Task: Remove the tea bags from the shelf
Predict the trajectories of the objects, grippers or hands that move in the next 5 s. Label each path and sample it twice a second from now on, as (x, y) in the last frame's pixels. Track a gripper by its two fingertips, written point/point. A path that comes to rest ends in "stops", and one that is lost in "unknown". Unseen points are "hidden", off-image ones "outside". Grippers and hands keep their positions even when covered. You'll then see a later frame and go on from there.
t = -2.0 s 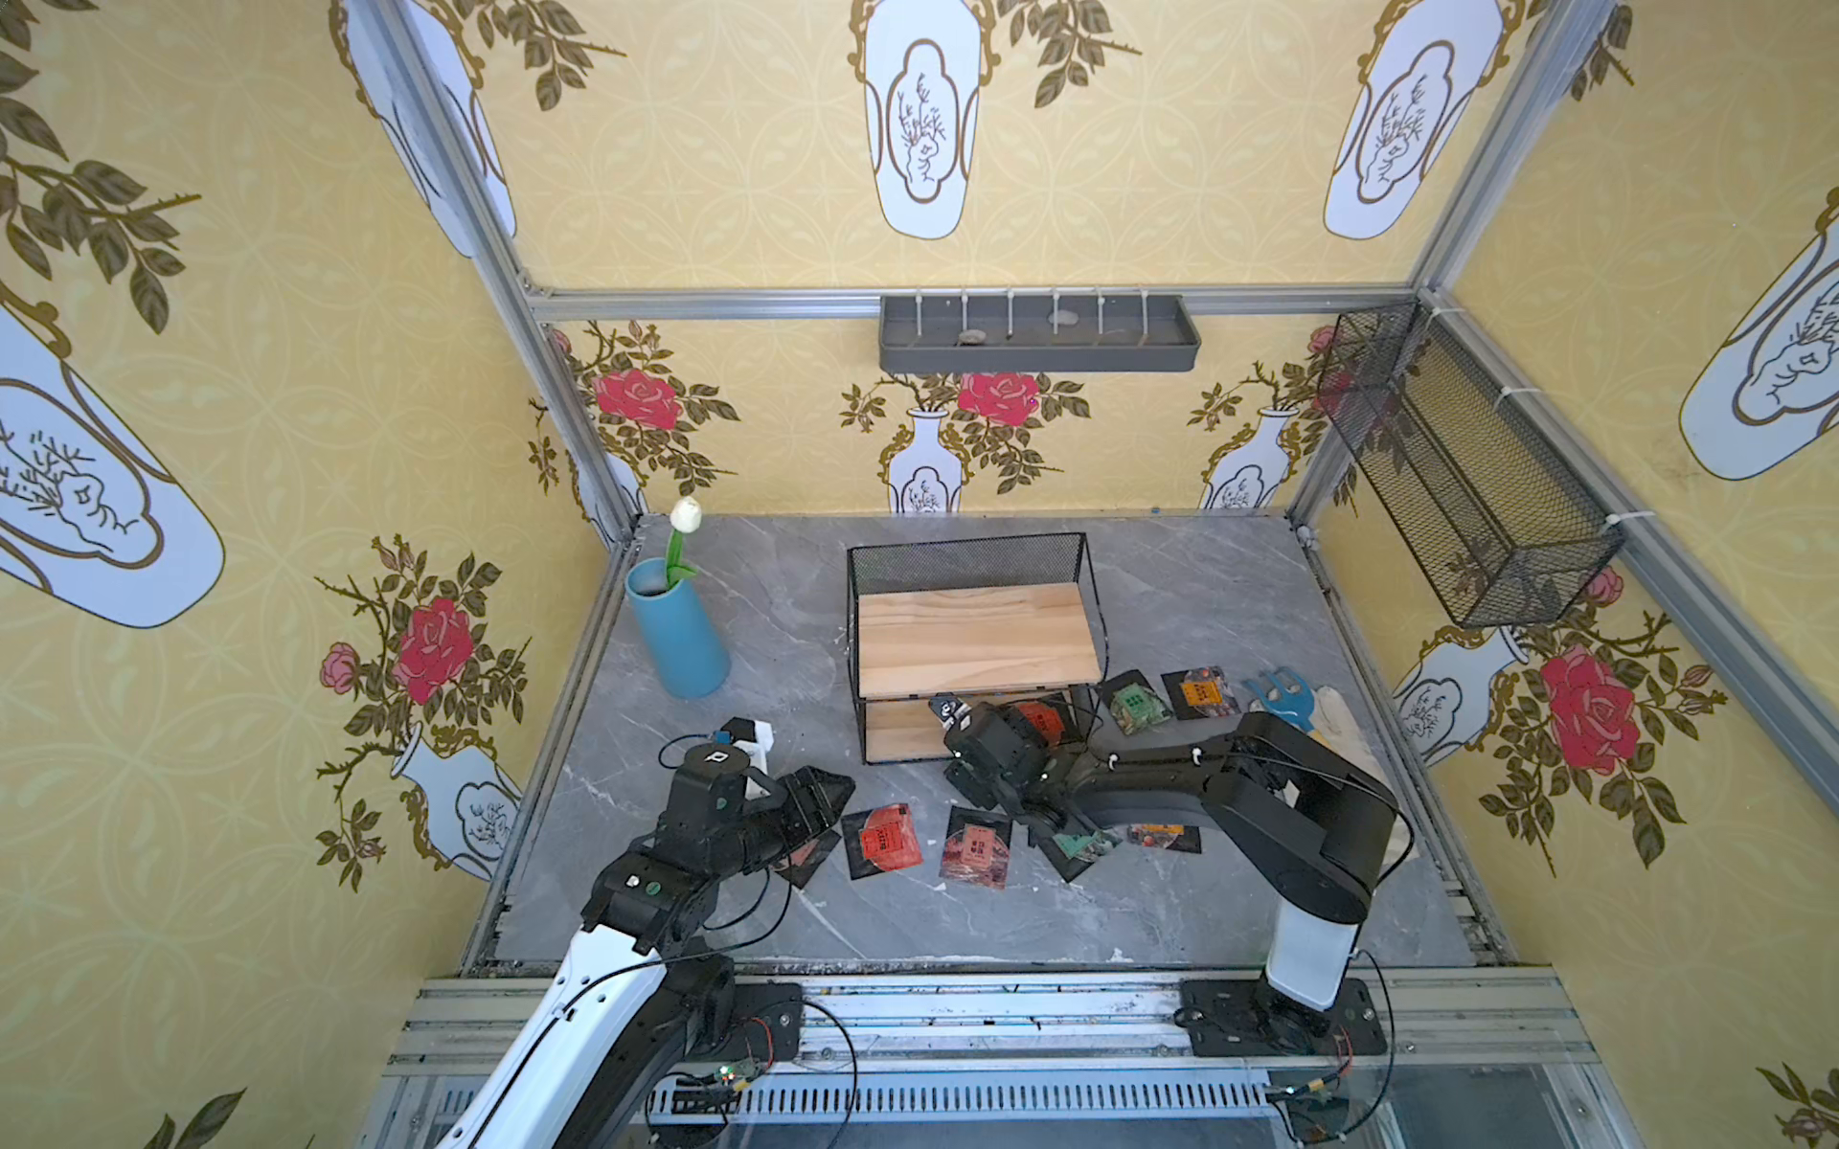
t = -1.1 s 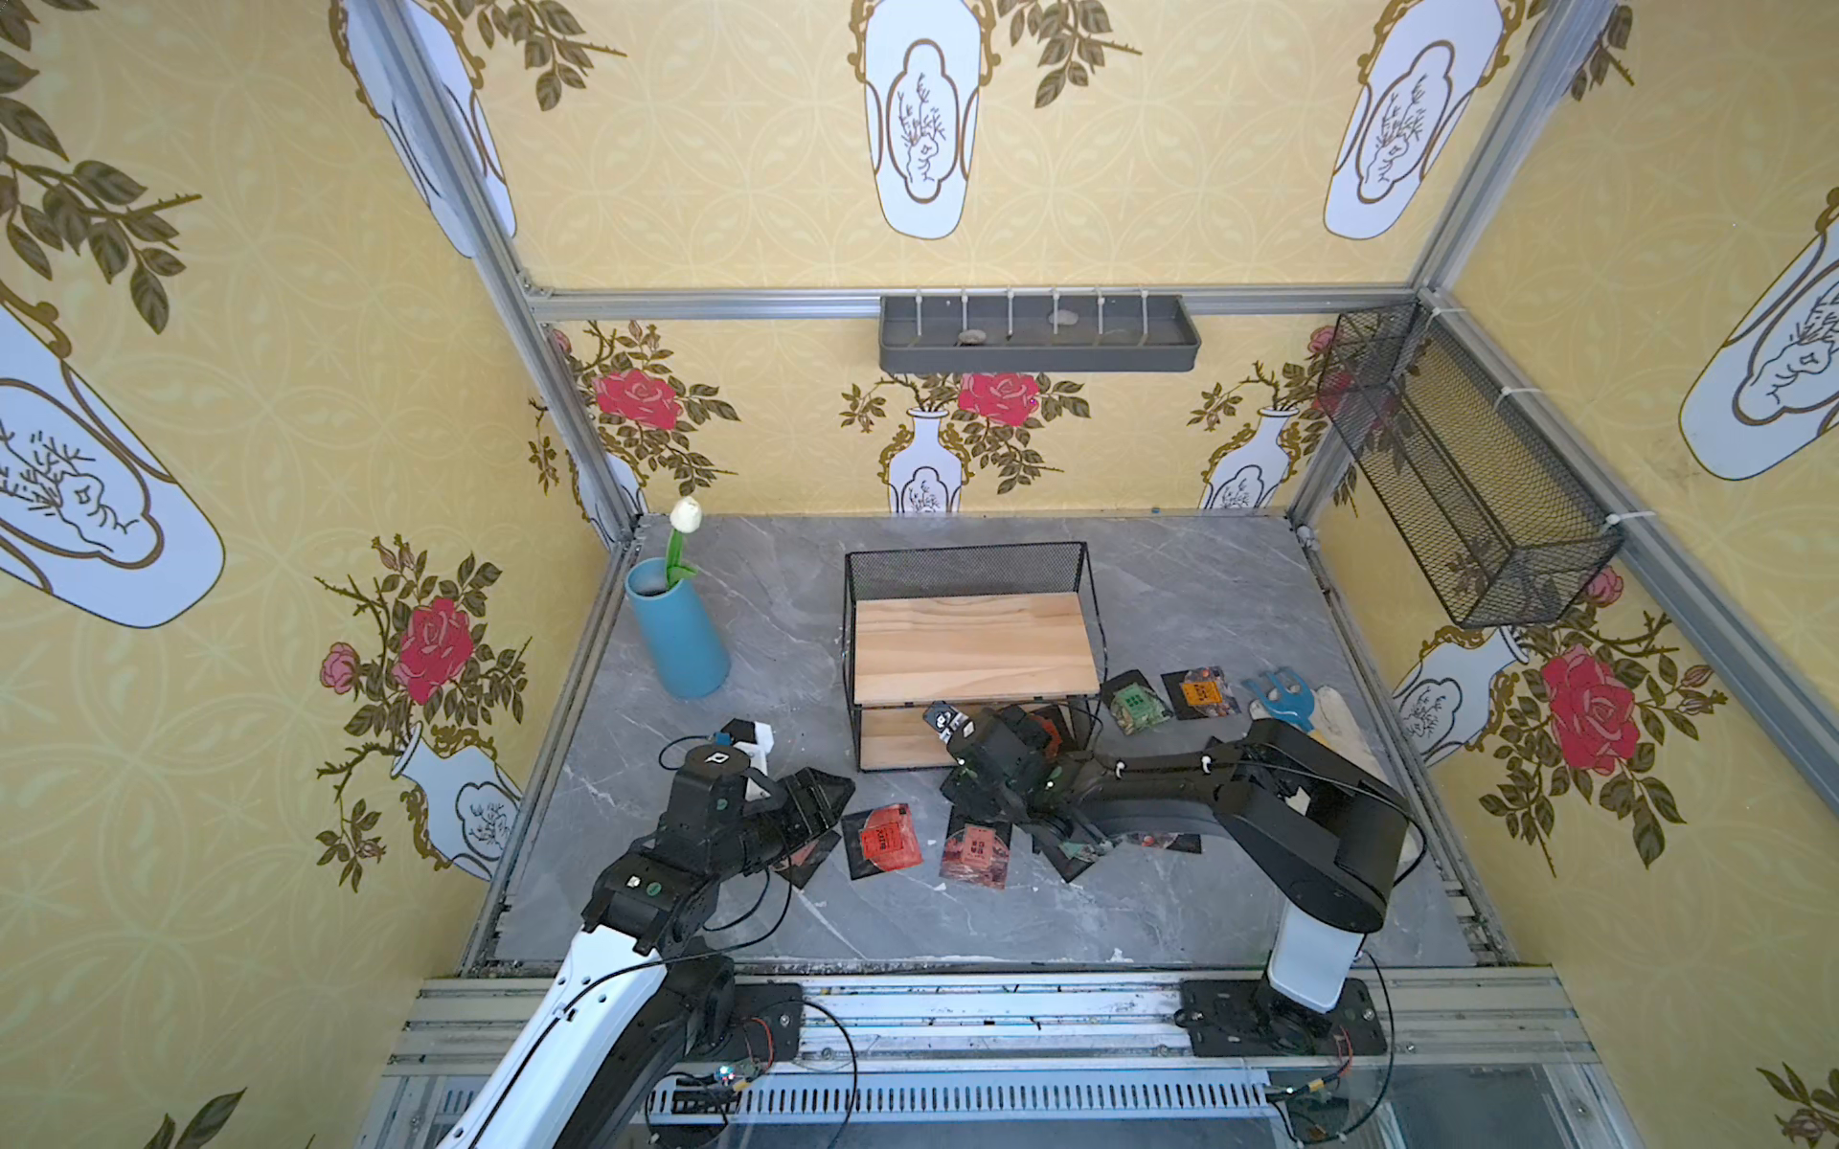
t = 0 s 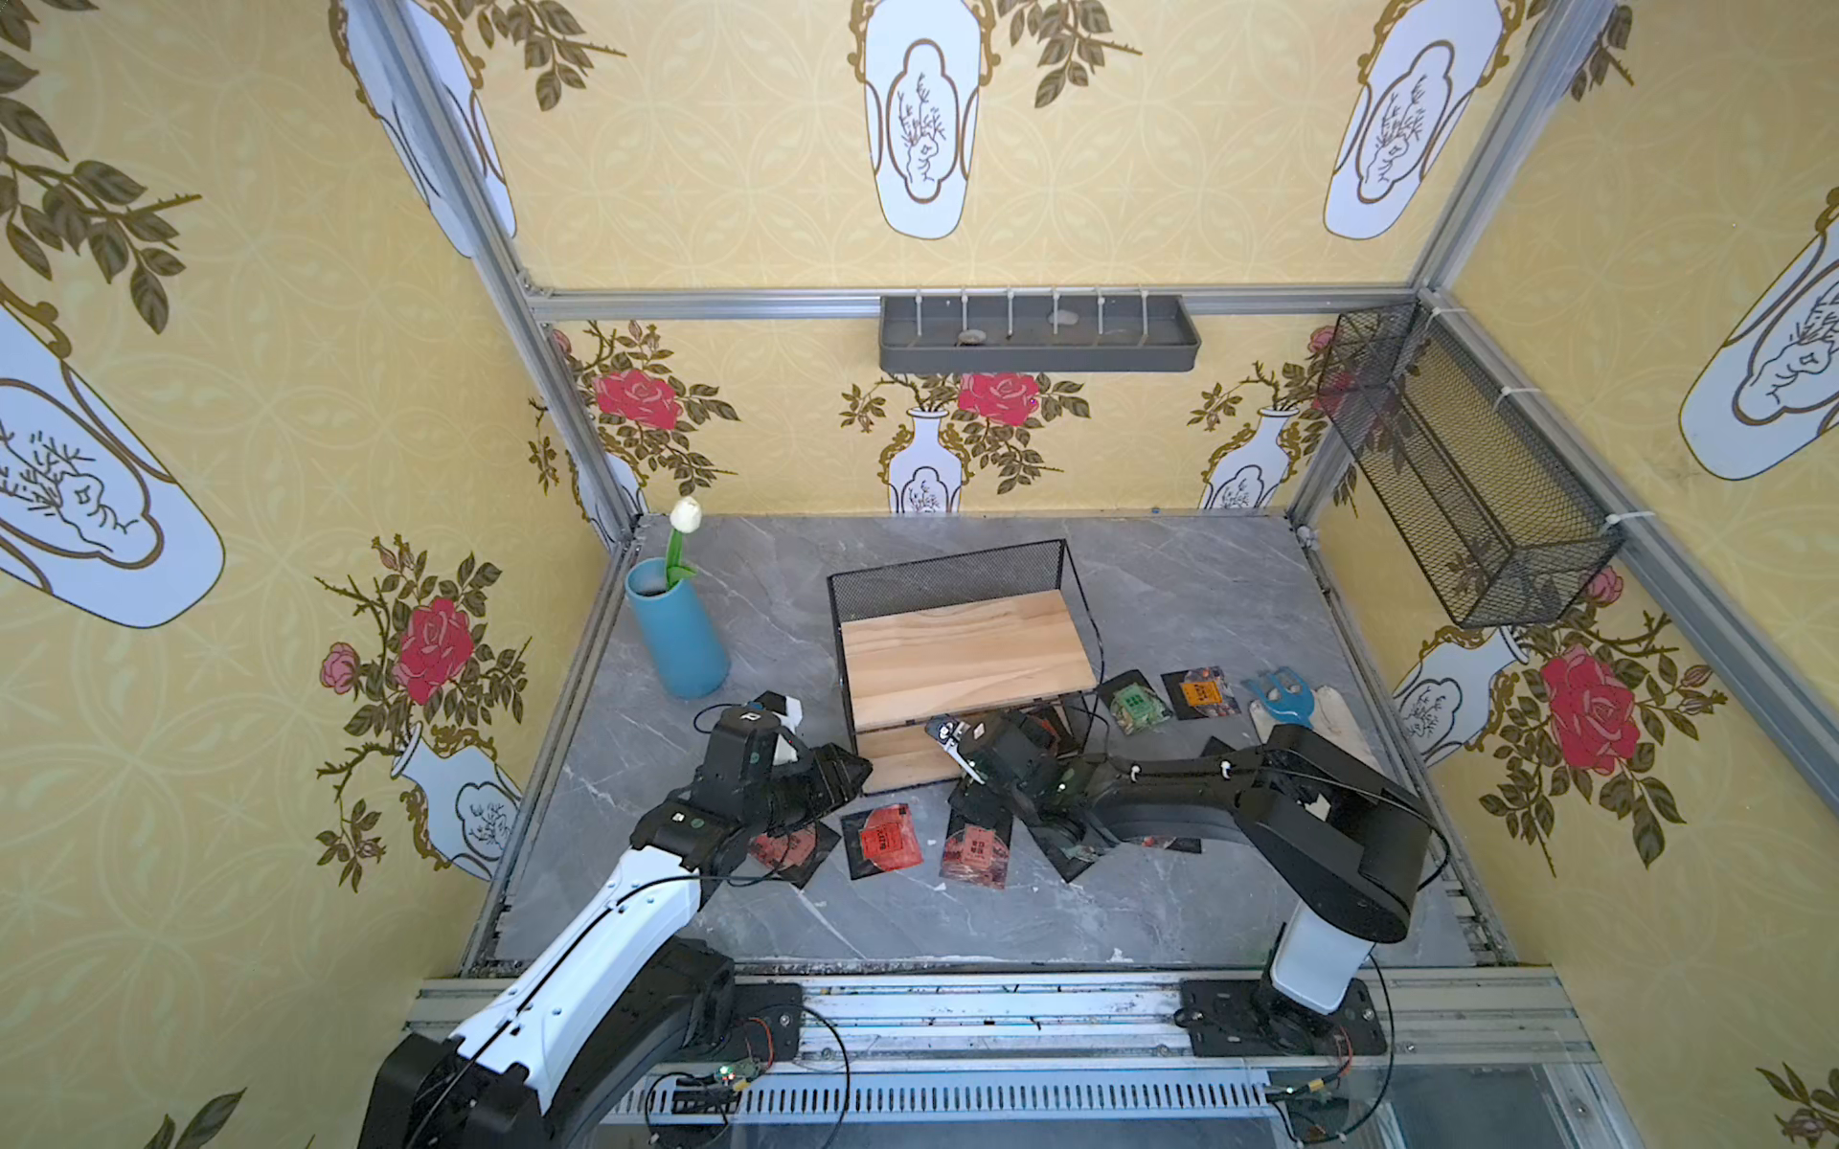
wire shelf with wooden boards: (963, 661) (988, 661) (997, 658) (997, 658) (994, 641) stops
robot's left gripper: (839, 785)/(869, 767) (857, 739)/(879, 729) (853, 729)/(885, 717) (862, 717)/(893, 713) (881, 695)/(882, 695) (866, 700)/(868, 699) (863, 702)/(866, 702) (864, 704)/(879, 701) (857, 713)/(895, 703) (856, 729)/(900, 719) (839, 745)/(884, 733)

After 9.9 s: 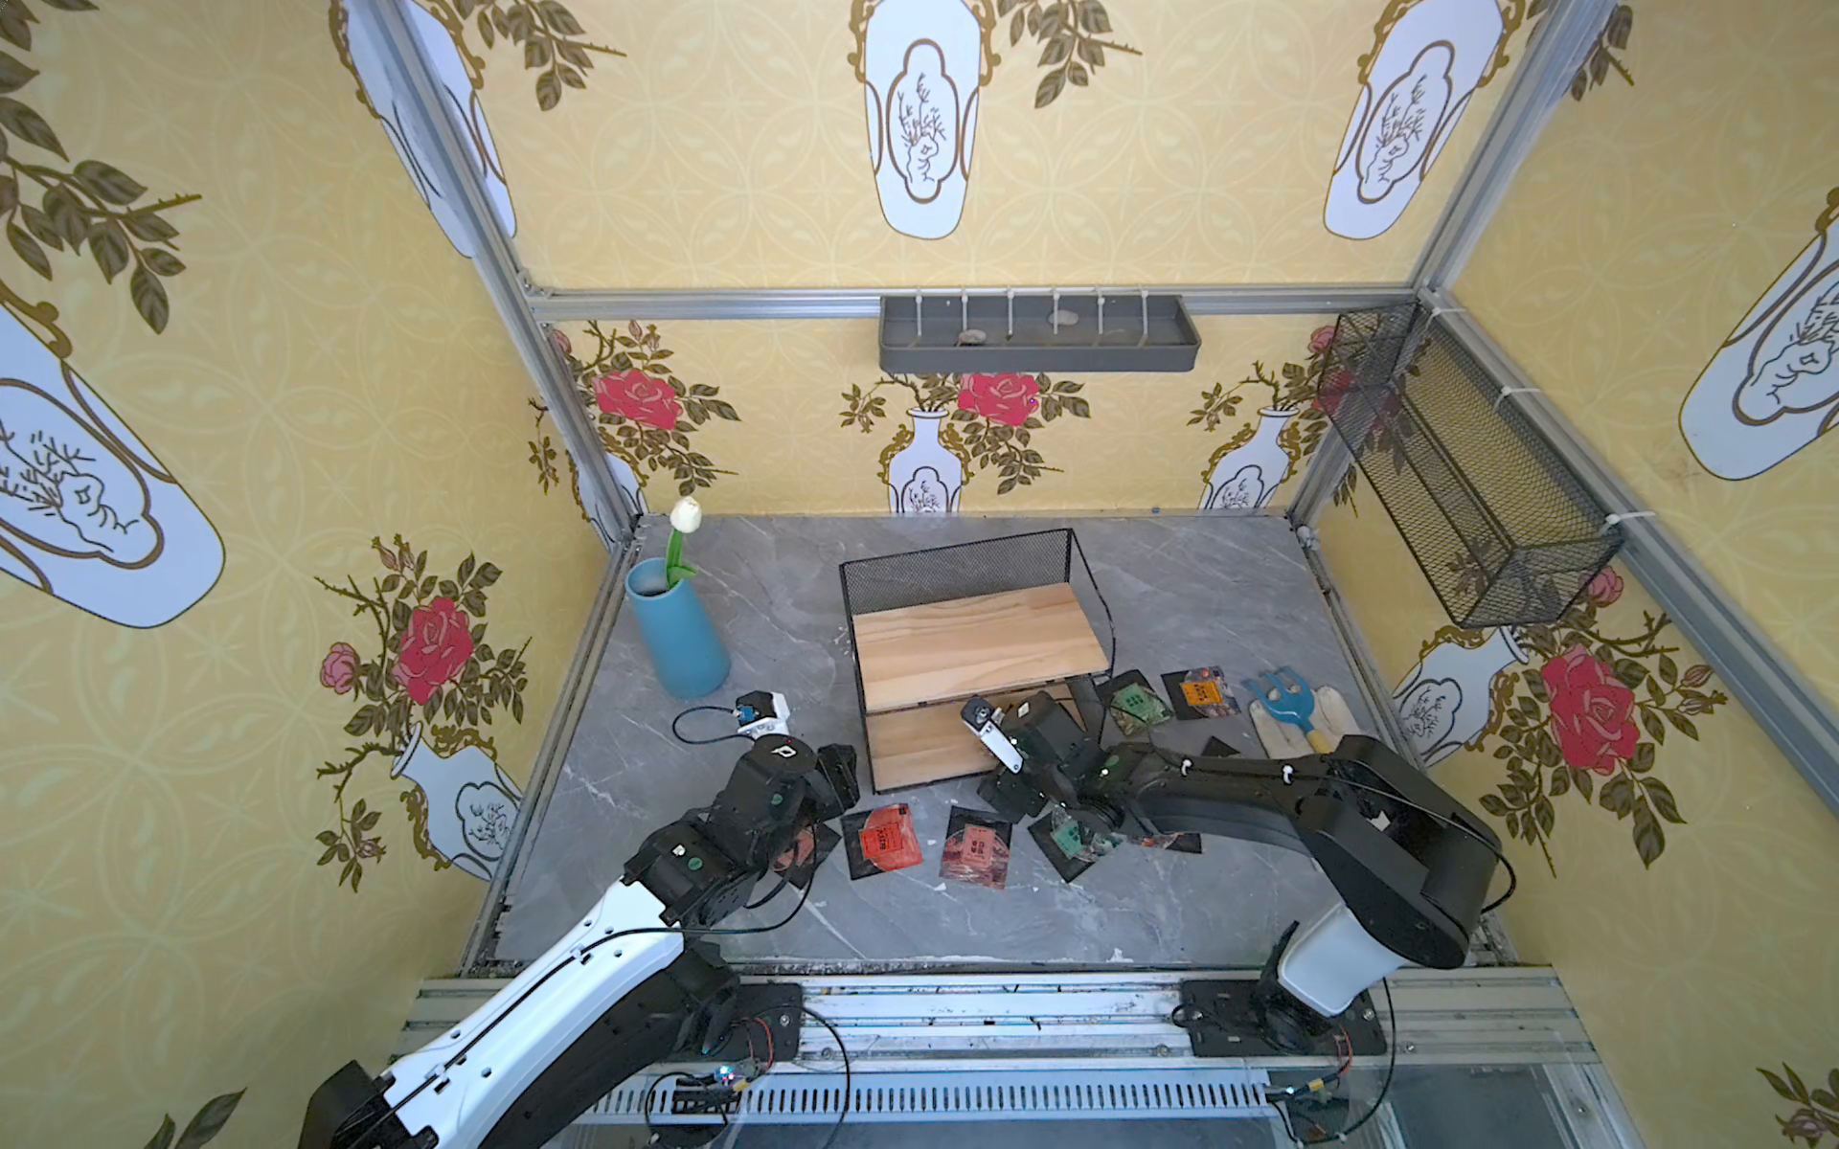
wire shelf with wooden boards: (974, 655) (976, 657) (984, 649) (974, 626) (971, 620) (968, 606) stops
red tea bag: hidden (1057, 727) (1060, 715) (1042, 689) (1037, 684) stops
beige and black tea bag: (1009, 790) (1006, 792) (1006, 791) (1006, 788) (1009, 750) stops
robot's left gripper: (807, 767)/(852, 751) (835, 761)/(876, 752) (877, 729)/(902, 729) (883, 704)/(888, 704) (876, 695)/(884, 695) (861, 678)/(869, 678) (825, 661)/(870, 660) (819, 703)/(867, 699) (812, 721)/(860, 716) stops
robot's right gripper: (986, 779)/(1027, 724) (982, 782)/(1027, 729) (983, 780)/(1024, 733) (982, 781)/(1029, 729) (997, 744)/(1044, 710) (998, 751)/(1035, 727) (994, 745)/(1035, 709) (993, 732)/(1034, 691) (998, 716)/(1038, 678) (1004, 713)/(1024, 694) (1008, 699)/(1011, 697)

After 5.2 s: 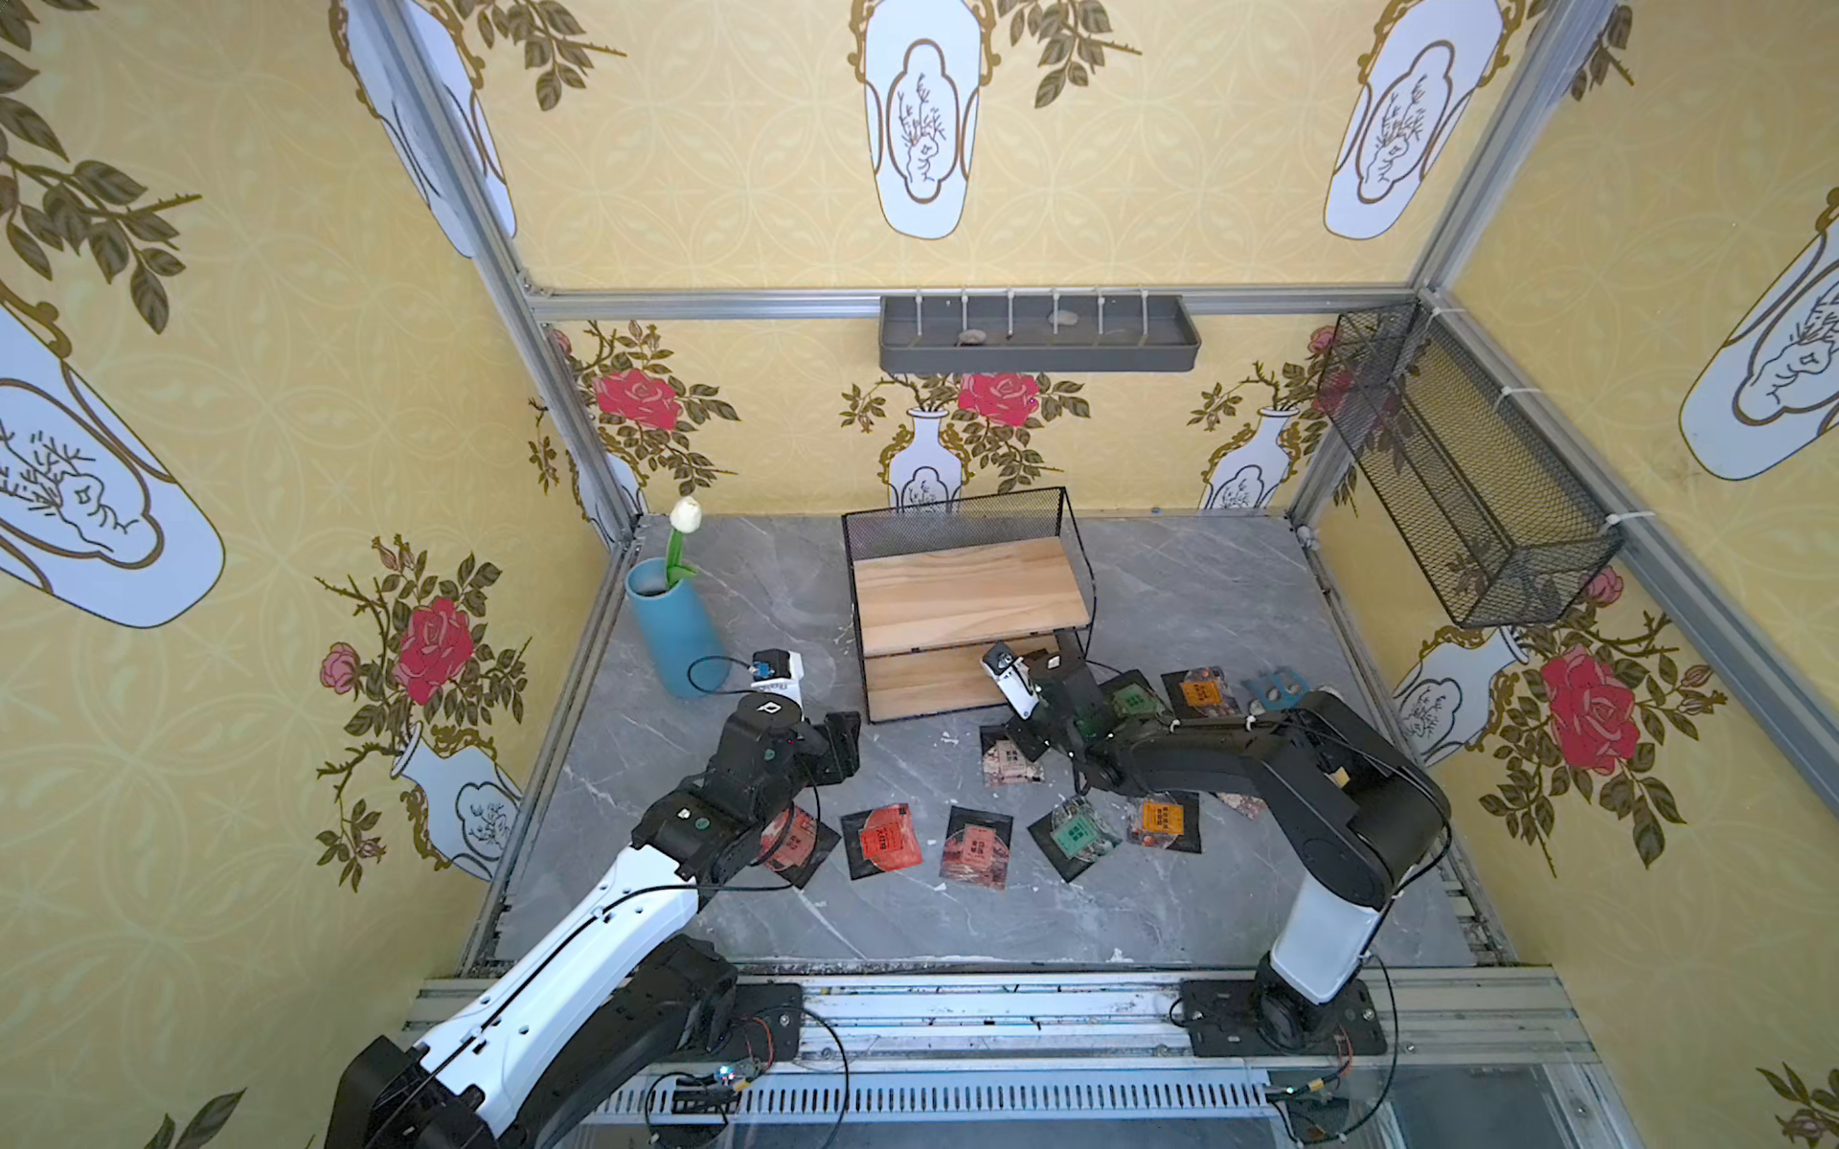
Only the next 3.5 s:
red tea bag: (1031, 675) hidden hidden hidden (948, 763) stops
robot's left gripper: (810, 722)/(857, 716) (809, 720)/(856, 714) (800, 727)/(846, 720) (791, 741)/(837, 732) (785, 751)/(834, 742) (763, 767)/(833, 755) (715, 718)/(795, 712) (652, 721)/(726, 707)
robot's right gripper: (1010, 699)/(1011, 697) (999, 704)/(1001, 703) (985, 712)/(987, 710) (946, 728)/(948, 726) (925, 751)/(938, 735) (979, 767)/(1040, 721) (1195, 682)/(1275, 702) (1267, 728)/(1339, 765)

